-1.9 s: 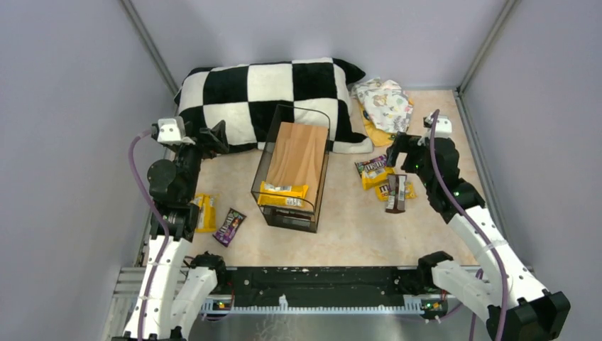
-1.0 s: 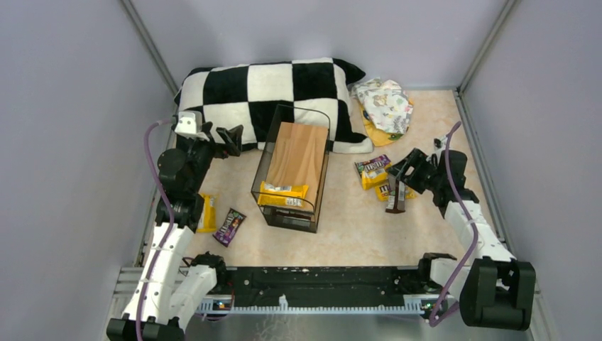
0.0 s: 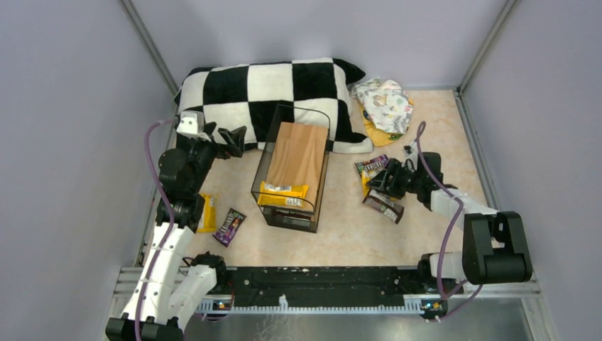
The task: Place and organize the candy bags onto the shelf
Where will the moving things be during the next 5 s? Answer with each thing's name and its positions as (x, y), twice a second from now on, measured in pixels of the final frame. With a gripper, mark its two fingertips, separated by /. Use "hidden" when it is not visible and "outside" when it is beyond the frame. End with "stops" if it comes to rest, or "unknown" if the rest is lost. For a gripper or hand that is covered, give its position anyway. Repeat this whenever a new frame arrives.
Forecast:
brown candy bag: (383, 206) (383, 213) (381, 213) (382, 213) (383, 213) (372, 211) (357, 211) (351, 209) (356, 200) (369, 191) (361, 199)
robot's left gripper: (216, 123)/(244, 126) (218, 123)/(245, 126) (219, 123)/(247, 127) (221, 123)/(249, 127) (225, 123)/(252, 129) (227, 124)/(254, 129) stops
robot's right gripper: (366, 184)/(376, 189) (366, 186)/(379, 190) (367, 204)/(373, 212) (392, 183)/(403, 193) (401, 200)/(410, 217) (389, 202)/(394, 214) (373, 208)/(377, 214) (368, 204)/(370, 207) (371, 191)/(371, 191) (384, 177)/(384, 178) (375, 193)/(378, 197)

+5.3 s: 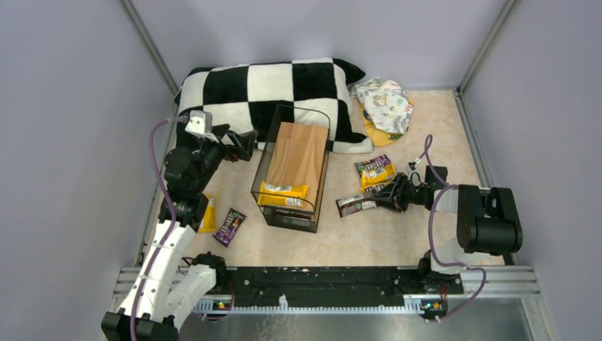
brown candy bag: (357, 203) (356, 202) (357, 190) (357, 174) hidden hidden hidden hidden hidden hidden hidden
robot's left gripper: (230, 125)/(256, 130) (231, 125)/(257, 130) (231, 125)/(257, 130) (231, 118)/(257, 121) (233, 90)/(257, 90) (231, 96)/(257, 98) (235, 98)/(259, 100) stops
robot's right gripper: (371, 197)/(375, 202) (368, 197)/(368, 198) (370, 185)/(370, 185) (350, 160)/(350, 160) (325, 154)/(325, 154) (321, 168)/(321, 168) (317, 182)/(318, 183) (313, 183)/(314, 184) (311, 185)/(312, 185) (309, 184)/(311, 185) (345, 168)/(356, 173)

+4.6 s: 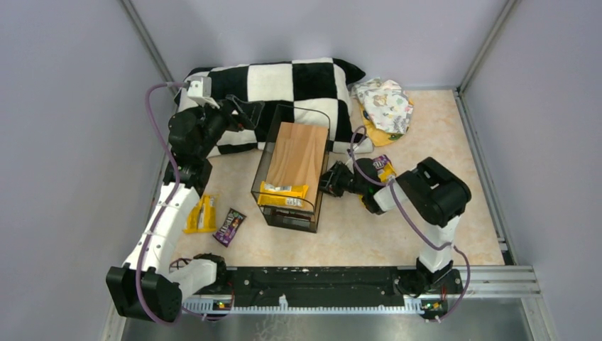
yellow M&M's bag with logo: (378, 194) (378, 194) (378, 195) (375, 196) (370, 196) (364, 195) (362, 192) (364, 168) (322, 143) (294, 154) (290, 162)
robot's left gripper: (239, 100)/(262, 101) (240, 100)/(263, 101) (242, 101)/(264, 102) (244, 102)/(265, 103) (246, 103)/(267, 104) stops
robot's right gripper: (310, 182)/(312, 185) (366, 162)/(378, 168) (388, 178)/(400, 187) (384, 189)/(394, 199) (381, 192)/(388, 201) (376, 197)/(379, 201) (378, 195)/(378, 195) (381, 168)/(381, 169) (339, 144)/(339, 144) (311, 154)/(311, 154) (305, 159)/(305, 159)

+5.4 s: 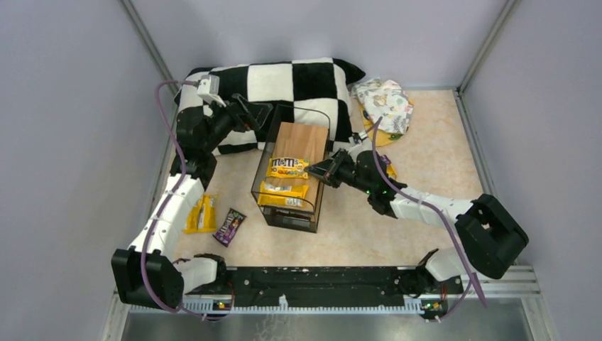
yellow candy bag: (377, 176) (377, 176) (377, 176) (377, 176) hidden (377, 177) (377, 178) (372, 181) (367, 183) (363, 176) (347, 150)
robot's right gripper: (305, 168)/(305, 169) (305, 172)/(305, 172) (304, 174)/(305, 174) (303, 175)/(304, 176) (318, 171)/(326, 175) (393, 158)/(412, 166) (384, 166)/(394, 175) (375, 176)/(380, 182) (375, 185)/(377, 188) (377, 181)/(378, 181) (361, 147)/(361, 147)

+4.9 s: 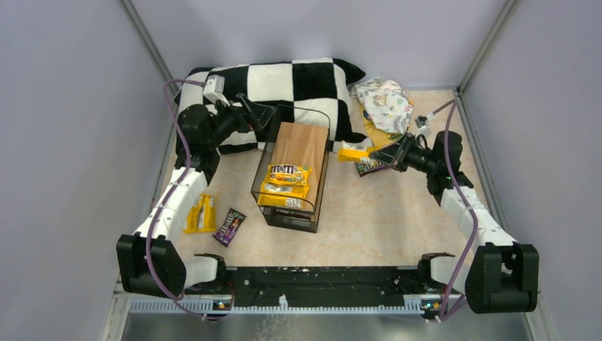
yellow candy bag: (357, 153) (308, 140) (296, 142) (291, 147) (291, 153) stops
purple M&M's bag: (373, 165) (373, 165) (373, 165) (373, 165) (373, 165) (373, 165) (373, 165) (373, 165) (370, 166) (356, 174) (354, 175)
robot's right gripper: (370, 154)/(370, 155) (321, 139)/(321, 139) (304, 143)/(304, 144) (301, 144)/(301, 145) (301, 153)/(301, 153) (301, 155)/(303, 157) (316, 155)/(326, 158) (381, 156)/(392, 164) (382, 148)/(391, 155) (369, 168)/(374, 175) (369, 173)/(375, 180)

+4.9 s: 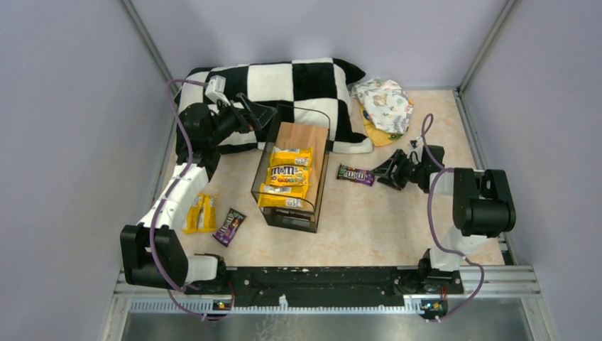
purple M&M's bag: (356, 175) (344, 172) (341, 171) (342, 168) (333, 162) hidden hidden hidden hidden hidden hidden
robot's right gripper: (370, 173)/(377, 180) (357, 170)/(361, 176) (351, 170)/(354, 174) (353, 167)/(353, 167) (342, 159)/(342, 159) (310, 156)/(310, 157) (304, 158)/(305, 159) (304, 161)/(304, 162) (305, 165)/(307, 169) (312, 170)/(316, 174) (333, 169)/(341, 172)

